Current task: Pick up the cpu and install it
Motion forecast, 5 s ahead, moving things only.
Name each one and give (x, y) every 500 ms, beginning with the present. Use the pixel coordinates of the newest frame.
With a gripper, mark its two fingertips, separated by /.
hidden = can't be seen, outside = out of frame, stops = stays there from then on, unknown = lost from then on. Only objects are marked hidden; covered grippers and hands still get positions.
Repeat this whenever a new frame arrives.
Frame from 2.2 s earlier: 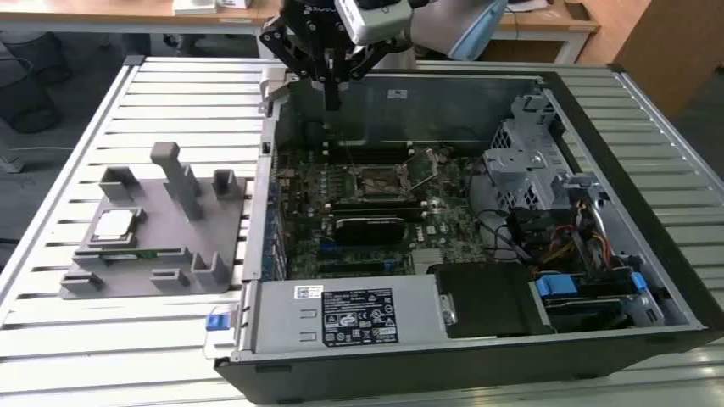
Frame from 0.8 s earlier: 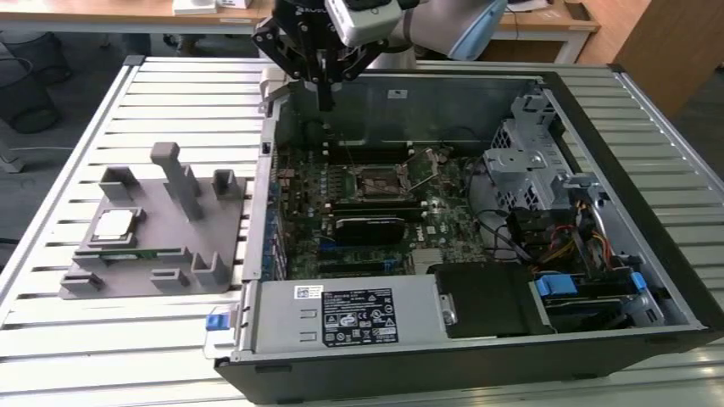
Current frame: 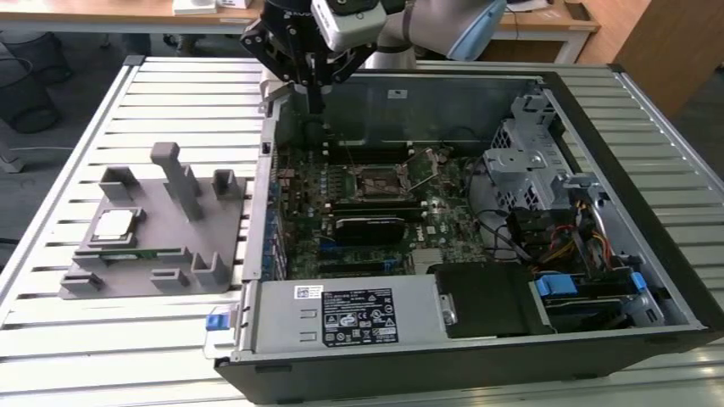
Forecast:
gripper: (318, 115)/(317, 115) (313, 116)/(313, 116) (307, 118)/(307, 118) (298, 118)/(298, 118) (287, 119)/(287, 119) (279, 119)/(278, 119) (271, 120)/(270, 120) (266, 120)/(265, 120) (261, 120)/(260, 120) (255, 121)/(255, 121) (249, 121)/(249, 121)

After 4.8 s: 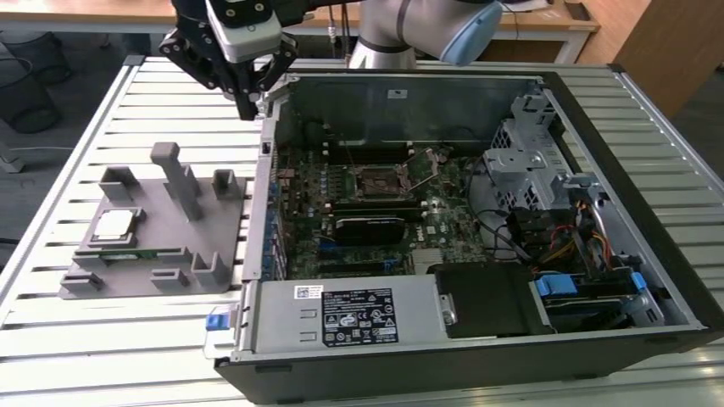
gripper: (252, 121)/(251, 121) (245, 121)/(245, 121) (238, 122)/(238, 122) (233, 122)/(232, 122) (228, 123)/(228, 123) (224, 123)/(224, 123) (220, 124)/(219, 124) (214, 124)/(214, 124) (202, 125)/(202, 125) (187, 126)/(187, 126) (171, 126)/(170, 126)

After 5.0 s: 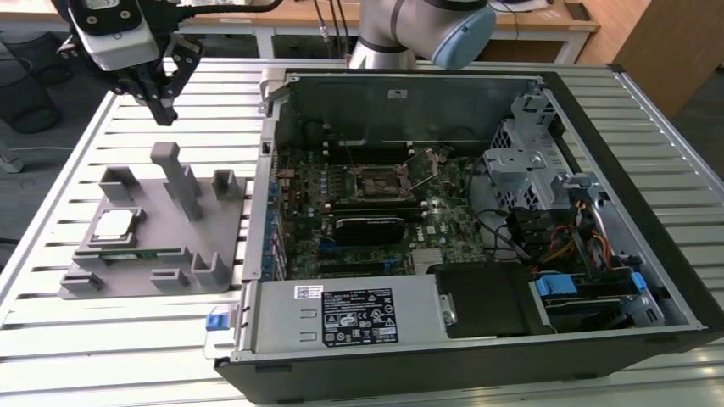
gripper: (171, 126)/(170, 126) (157, 126)/(157, 126) (146, 127)/(146, 127) (138, 127)/(137, 127) (130, 128)/(130, 128) (122, 128)/(122, 128) (113, 130)/(112, 130) (98, 131)/(98, 131) (84, 132)/(84, 132) (68, 133)/(68, 133) (58, 135)/(45, 134)

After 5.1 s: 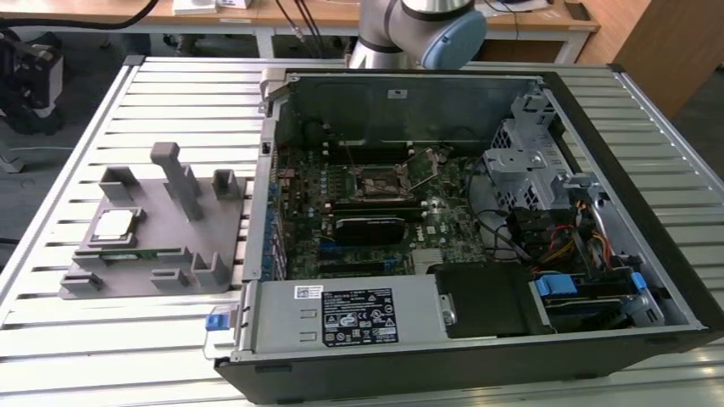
gripper: (56, 135)/(44, 135) (63, 139)/(31, 138) (73, 144)/(25, 143) (82, 146)/(19, 145) (87, 146)/(17, 150) (89, 151)/(19, 155) (93, 156)/(24, 161) (96, 161)/(29, 166) (100, 167)/(34, 171) (102, 172)/(36, 176) (105, 177)/(40, 181)

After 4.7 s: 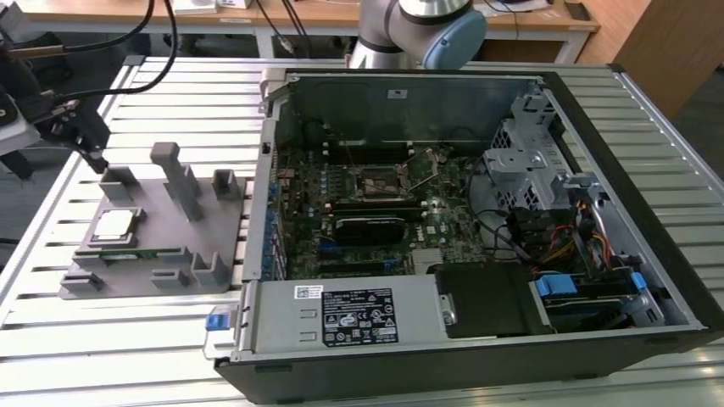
gripper: (103, 174)/(38, 178) (106, 178)/(42, 183) (109, 184)/(46, 189) (113, 189)/(51, 194) (118, 194)/(56, 198) (122, 198)/(61, 202) (125, 203)/(66, 206) (127, 207)/(69, 209) (130, 211)/(73, 213) (134, 215)/(77, 217) (135, 217)/(80, 219)

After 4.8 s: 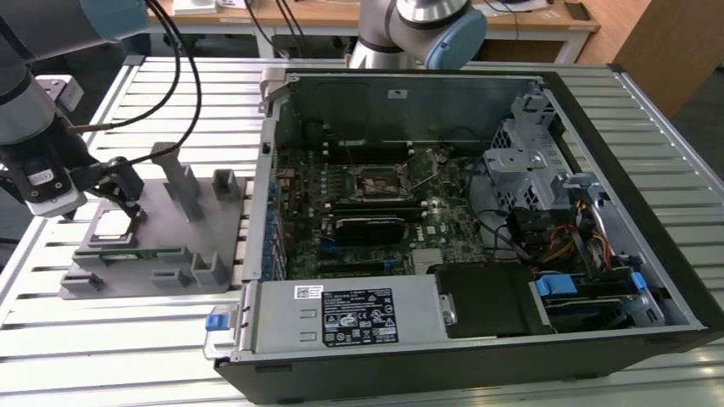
gripper: (135, 216)/(79, 218) (137, 219)/(81, 220) (139, 222)/(85, 224) (138, 225)/(92, 227) (138, 226)/(94, 227) (137, 226)/(98, 228) stops

